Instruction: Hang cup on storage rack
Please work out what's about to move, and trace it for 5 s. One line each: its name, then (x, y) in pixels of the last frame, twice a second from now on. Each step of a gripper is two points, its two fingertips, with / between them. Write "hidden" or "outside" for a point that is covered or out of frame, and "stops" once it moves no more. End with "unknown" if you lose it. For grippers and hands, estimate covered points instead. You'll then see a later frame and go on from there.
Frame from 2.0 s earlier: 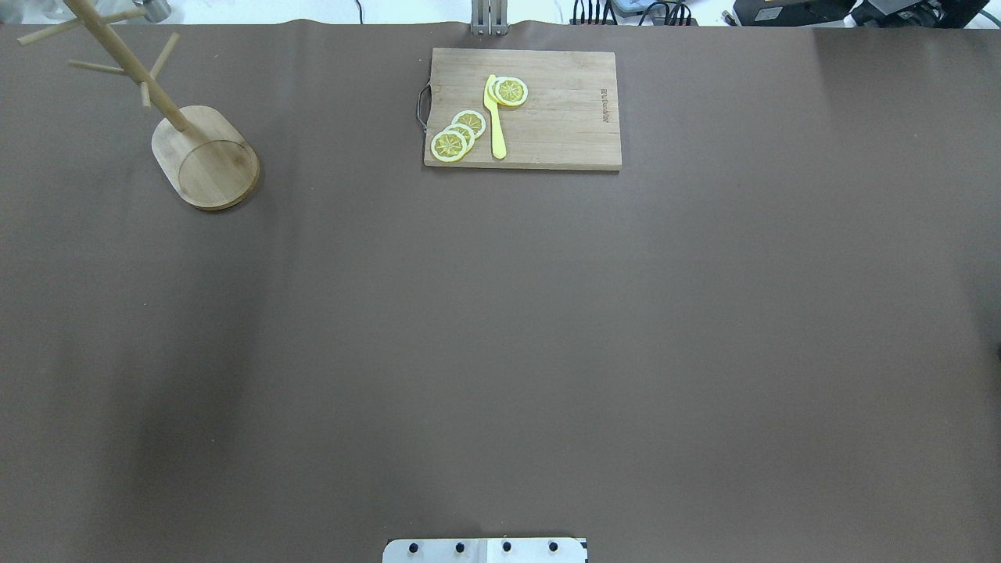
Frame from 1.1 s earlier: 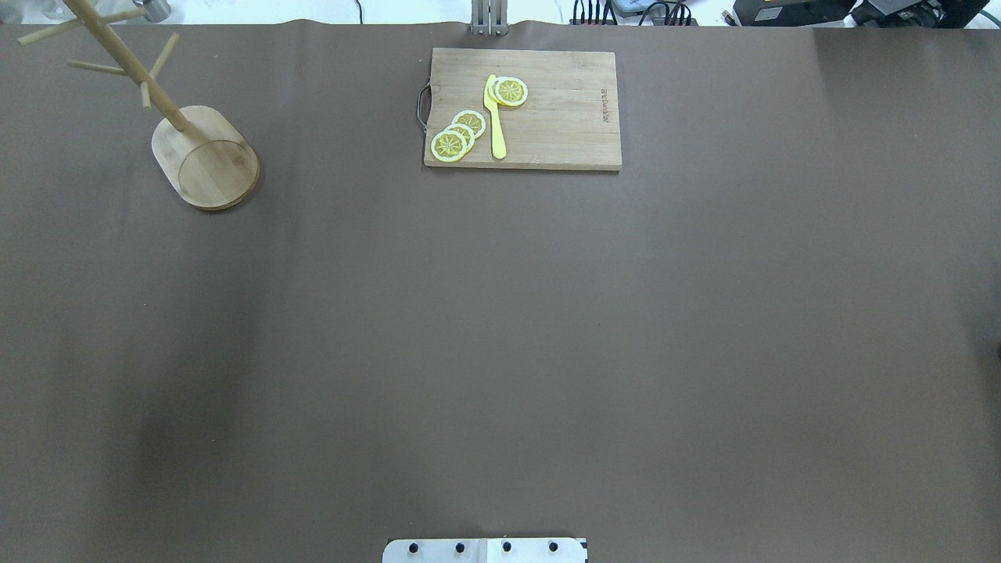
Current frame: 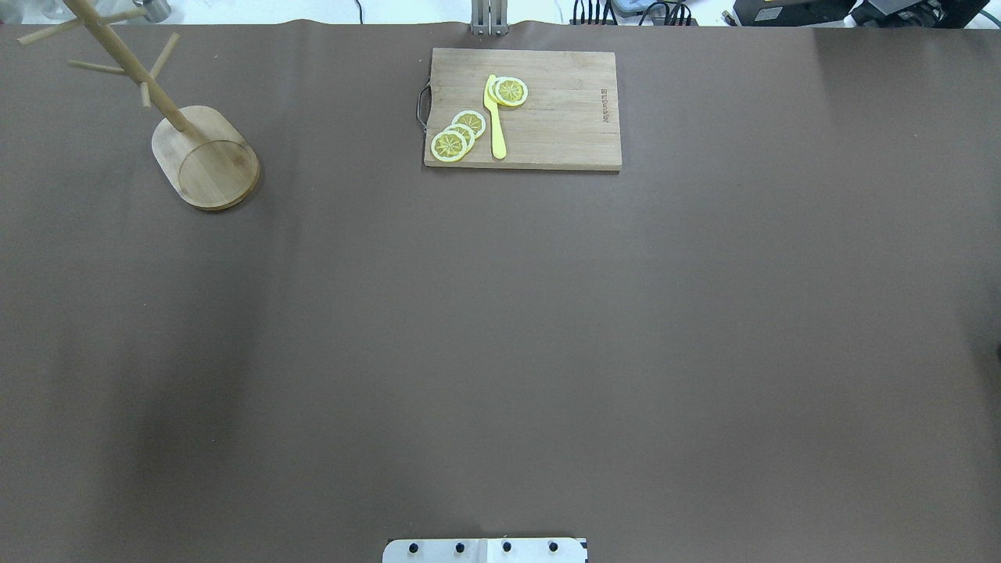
blue mug with yellow interior: hidden (992, 324) (982, 246) (844, 155) (610, 177) (502, 215) (472, 228) (469, 249) (477, 264) stops
robot's right gripper: outside outside outside (878, 136)/(880, 135) (646, 162)/(648, 160) (522, 203)/(524, 201) (500, 212)/(502, 211) (499, 232)/(501, 231) (506, 245)/(508, 243) (493, 259)/(508, 246) (482, 240)/(524, 208)

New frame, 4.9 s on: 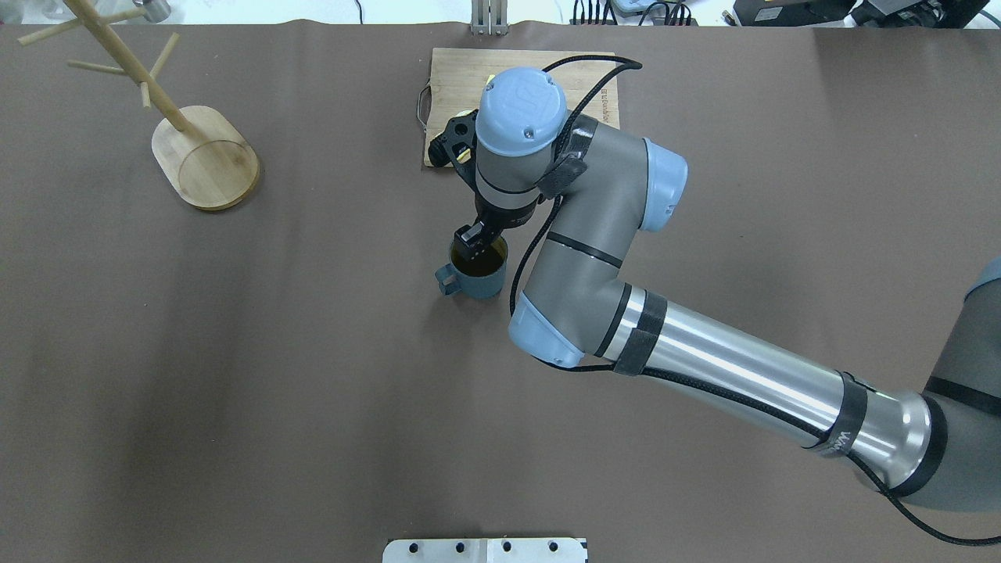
robot's left gripper: outside outside outside outside outside/(38, 226) (113, 212)/(152, 224) (228, 200)/(270, 221) (299, 207)/(336, 243) (358, 225)/(389, 265) (387, 254)/(416, 296) (412, 279)/(441, 323)
robot's right gripper: (484, 250)/(520, 221) (488, 211)/(536, 177) (543, 164)/(594, 137) (594, 159)/(644, 136) (635, 173)/(684, 151) (659, 180)/(705, 161) (690, 153)/(739, 136) (711, 136)/(765, 120) (714, 134)/(768, 119) (735, 124)/(791, 109) (744, 125)/(799, 111)

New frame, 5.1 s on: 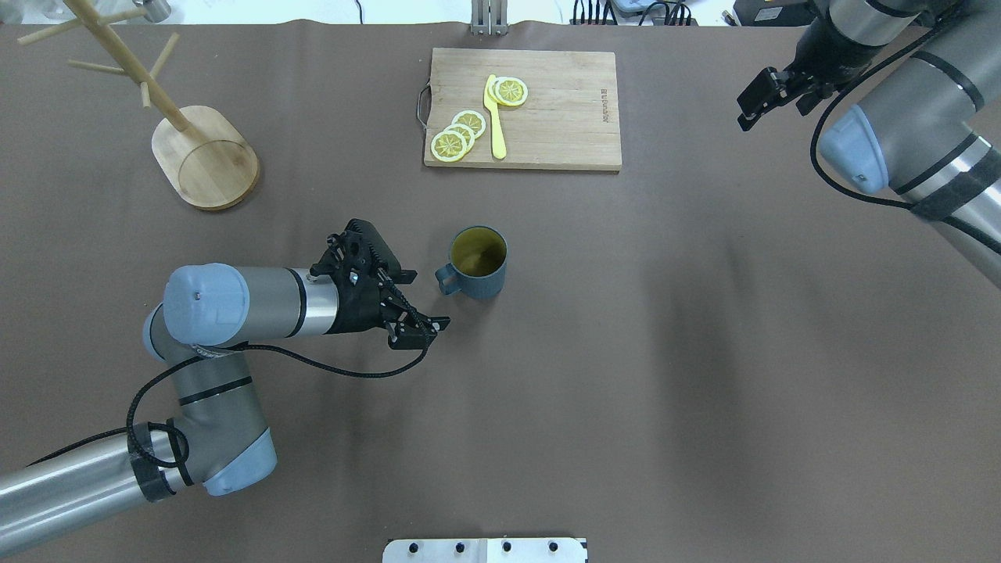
blue mug with yellow interior: (475, 263) (475, 263) (475, 263) (475, 262) (475, 260) (475, 257) (477, 243) (467, 193) (408, 124) (329, 123) (268, 128)
robot's left gripper: (417, 277)/(447, 320) (429, 255)/(462, 297) (424, 249)/(456, 287) (429, 259)/(456, 290) (443, 275)/(461, 297) (446, 282)/(457, 296) (447, 272)/(455, 280) (443, 229)/(452, 236) (397, 156)/(405, 160) (303, 169)/(307, 171) (261, 178)/(261, 179)
robot's right gripper: (745, 126)/(799, 111) (749, 125)/(803, 109) (748, 126)/(802, 108) (746, 127)/(800, 110) (744, 126)/(798, 109) (743, 125)/(796, 108) (742, 124)/(795, 107) (739, 121)/(792, 104) (736, 119)/(790, 101) (726, 120)/(779, 101) (724, 118)/(778, 97)

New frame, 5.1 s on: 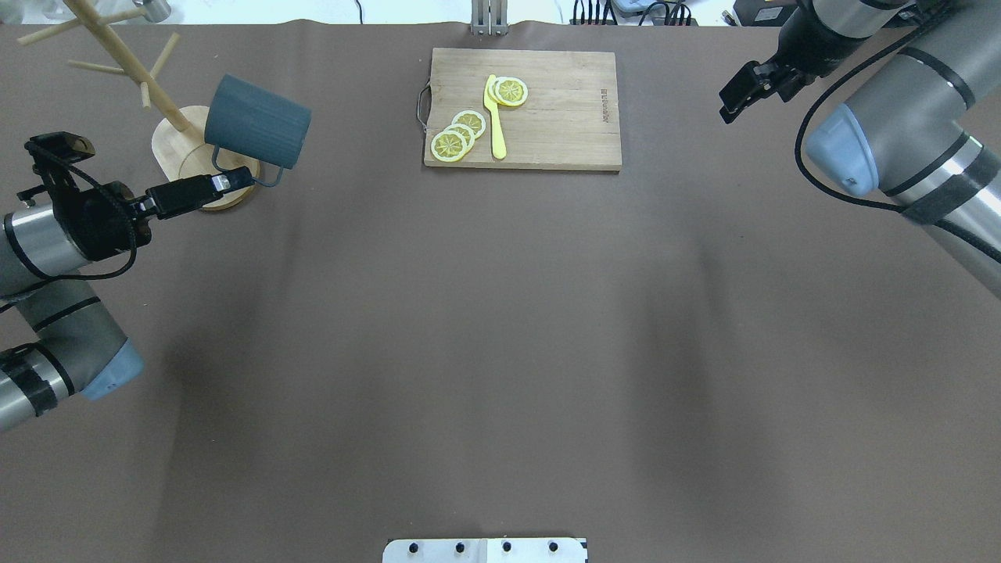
blue mug with yellow interior: (256, 125) (231, 104) (217, 91) (220, 82) (214, 66) (195, 45) (174, 15) (170, 6) (167, 9) (159, 18) (144, 30)
robot's left gripper: (253, 174)/(252, 173) (230, 152)/(227, 148) (221, 141)/(217, 136) (224, 131)/(220, 125) (219, 109)/(215, 101) (199, 84)/(193, 74) (174, 43)/(164, 30) (173, 25)/(163, 10) (168, 31)/(157, 16) (159, 37)/(148, 22) (143, 51)/(130, 37)
robot's right gripper: (727, 117)/(781, 97) (813, 97)/(873, 82) (990, 94)/outside outside outside outside outside outside stops

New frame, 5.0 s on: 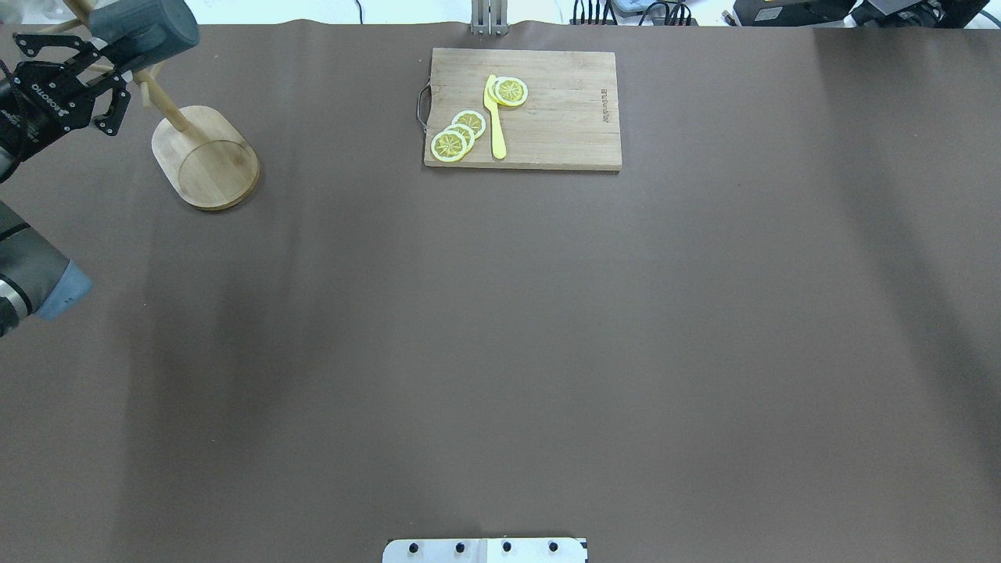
robot's left gripper: (143, 51)/(130, 37) (137, 53)/(125, 38) (135, 55)/(123, 40) (138, 60)/(111, 29) (127, 74)/(66, 10) (65, 80)/outside outside outside outside outside outside

